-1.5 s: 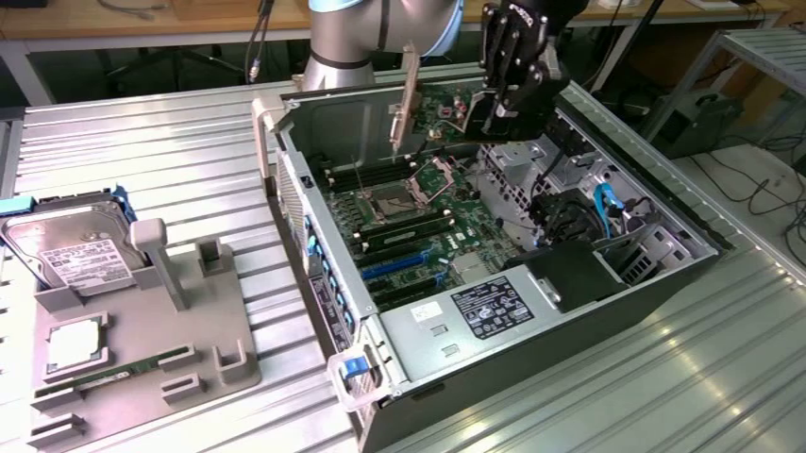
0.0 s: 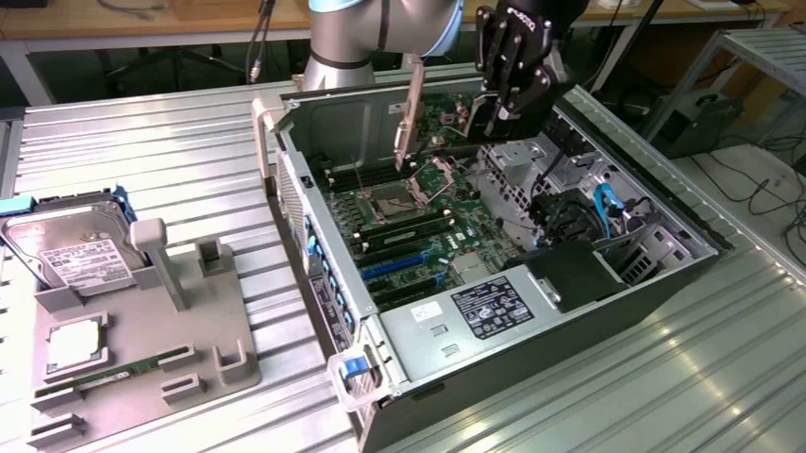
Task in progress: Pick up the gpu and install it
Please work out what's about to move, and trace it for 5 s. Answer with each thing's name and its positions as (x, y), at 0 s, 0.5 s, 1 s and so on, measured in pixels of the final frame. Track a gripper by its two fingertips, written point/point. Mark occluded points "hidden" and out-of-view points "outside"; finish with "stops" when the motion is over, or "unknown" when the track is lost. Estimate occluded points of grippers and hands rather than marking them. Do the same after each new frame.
graphics card: (472, 120) (471, 125) (470, 131) (468, 136) (467, 142) (463, 148) (460, 155) (457, 161) (453, 167) (450, 174) (446, 180)
gripper: (487, 120)/(495, 131) (488, 124)/(496, 134) (486, 130)/(494, 141) (482, 138)/(489, 148) (480, 142)/(487, 153) (475, 149)/(482, 160) (474, 153)/(481, 164) (471, 160)/(478, 171) (466, 166)/(473, 177) (463, 170)/(471, 180) (457, 176)/(465, 186)

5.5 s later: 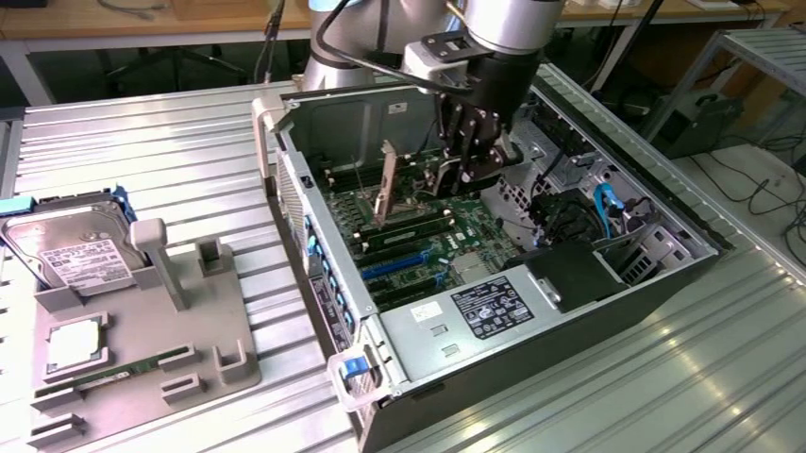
graphics card: (440, 185) (416, 212) (407, 229) (397, 244) (395, 247) stops
gripper: (450, 181)/(457, 191) (428, 203)/(435, 214) (419, 229)/(425, 239) (410, 242)/(416, 253) (408, 247)/(413, 258) stops

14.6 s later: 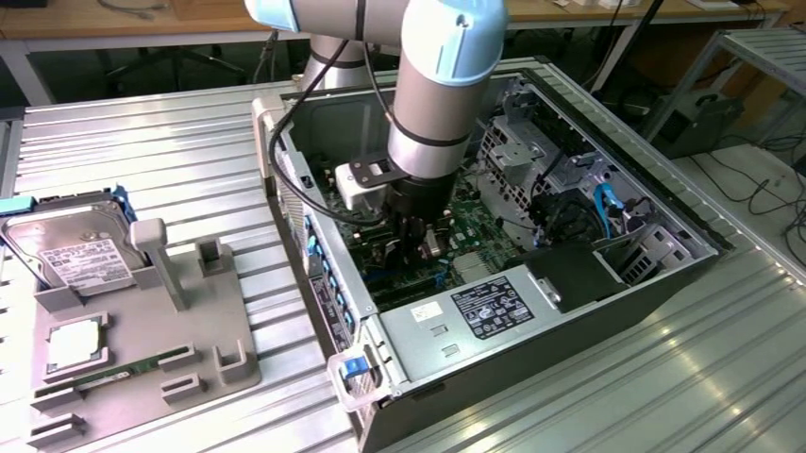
gripper: (398, 256)/(403, 267) (397, 254)/(404, 267) (400, 242)/(408, 256) (404, 226)/(412, 241) (405, 222)/(413, 236) (409, 228)/(409, 229) (409, 228)/(409, 229) (409, 228)/(409, 229) (409, 228)/(409, 229) (397, 232)/(397, 232) (389, 235)/(389, 235)

